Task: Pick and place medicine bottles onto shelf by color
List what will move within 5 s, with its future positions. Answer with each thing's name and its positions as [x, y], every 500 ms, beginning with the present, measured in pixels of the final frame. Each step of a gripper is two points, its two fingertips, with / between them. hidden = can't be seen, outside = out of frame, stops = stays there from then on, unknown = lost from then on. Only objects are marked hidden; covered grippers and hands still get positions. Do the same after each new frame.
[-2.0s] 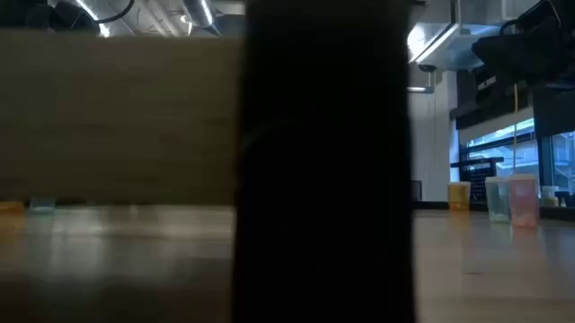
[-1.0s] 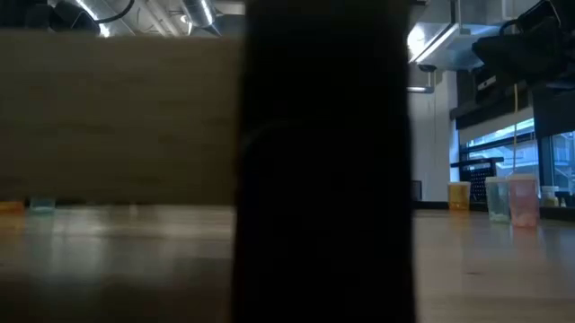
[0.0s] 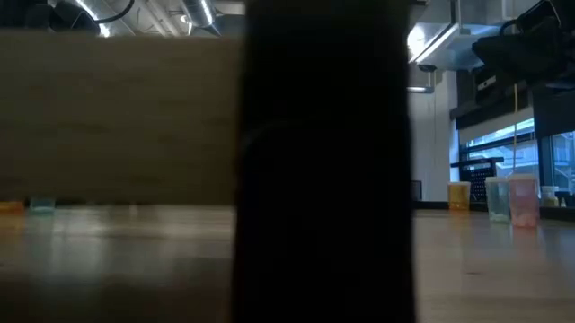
left gripper: [94, 72]/[103, 72] [117, 45]/[130, 45] [160, 23]/[170, 23] [105, 84]/[143, 84] [75, 118]/[121, 118] [70, 122]/[120, 122] [61, 128]/[114, 128] [52, 134]/[108, 134] [43, 139]/[102, 139] [35, 141]/[95, 141] [26, 143]/[88, 143]
right gripper: [472, 47]/[478, 43] [472, 47]/[478, 43] [472, 47]/[478, 43] [462, 40]/[468, 35] [438, 47]/[445, 42] [411, 61]/[419, 57] [401, 65]/[410, 60] [390, 69]/[402, 62] [382, 72]/[395, 65] stops

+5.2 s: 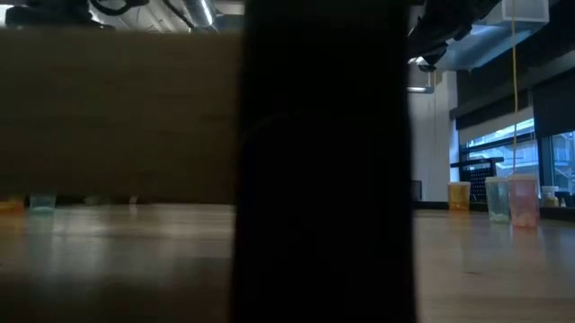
left gripper: [22, 144]/[85, 144] [21, 157]/[86, 157] [20, 176]/[77, 176] [21, 184]/[68, 184] [23, 183]/[62, 183] [26, 183]/[56, 183] [31, 135]/[64, 135] [13, 81]/[49, 81] outside outside outside
right gripper: [382, 72]/[395, 65] [382, 72]/[395, 65] [382, 72]/[395, 65] [382, 72]/[395, 65] [382, 72]/[395, 65] [382, 72]/[395, 65] [376, 69]/[392, 62] [349, 57]/[373, 53] [321, 49]/[353, 49] [315, 49]/[347, 49] [314, 49]/[346, 49]

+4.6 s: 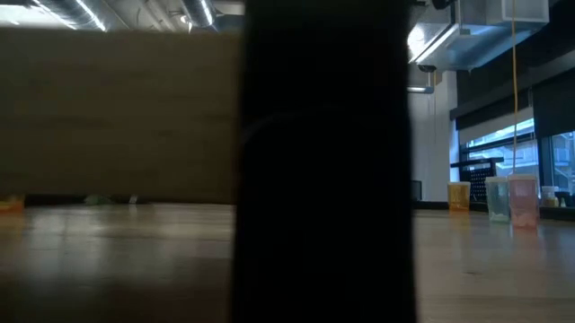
left gripper: outside outside outside outside outside outside outside outside outside [59, 25]/[92, 27] [88, 42]/[120, 43]

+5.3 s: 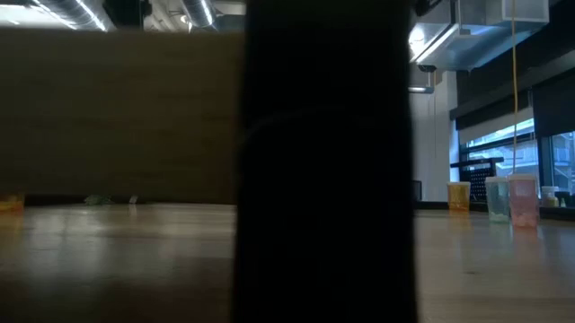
left gripper: [117, 58]/[148, 58] [148, 81]/[180, 81] [180, 94]/[211, 94] [196, 100]/[227, 100] [208, 104]/[239, 104] [211, 108]/[243, 108] stops
right gripper: [305, 63]/[341, 63] [301, 72]/[337, 72] [292, 85]/[328, 85] stops

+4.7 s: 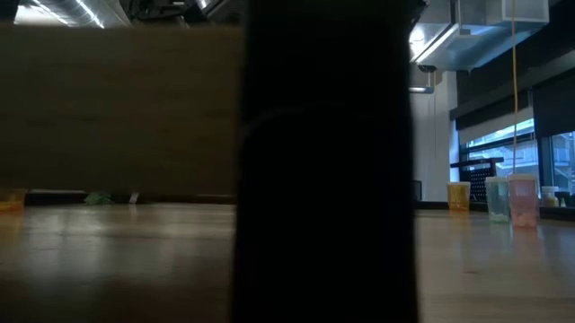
left gripper: [211, 108]/[243, 108] [211, 108]/[243, 108] [220, 103]/[252, 103] [225, 99]/[256, 99] [228, 102]/[259, 102] [231, 105]/[262, 105] [234, 108]/[265, 108] [234, 110]/[265, 110] [234, 112]/[265, 112] [234, 112]/[265, 112] [231, 107]/[262, 107]
right gripper: [292, 90]/[328, 90] [292, 90]/[328, 90] [296, 94]/[332, 94] [301, 99]/[337, 99] [299, 100]/[335, 100] [298, 102]/[334, 102] [296, 103]/[332, 103] stops

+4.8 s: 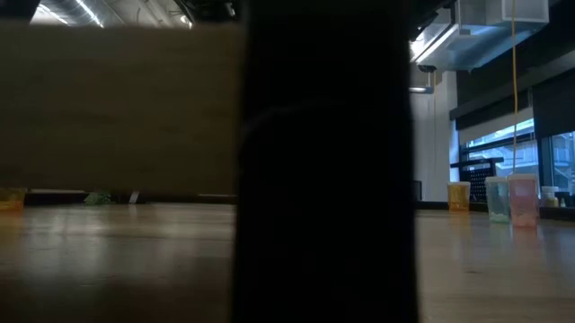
left gripper: [234, 112]/[265, 112] [227, 98]/[258, 98] [220, 85]/[251, 85] [196, 61]/[227, 61] [146, 23]/[178, 23] outside outside outside outside outside outside
right gripper: [292, 103]/[328, 103] [292, 103]/[328, 103] [292, 103]/[328, 103] [293, 98]/[329, 98] [296, 85]/[332, 85] [301, 45]/[337, 45] outside outside outside outside outside

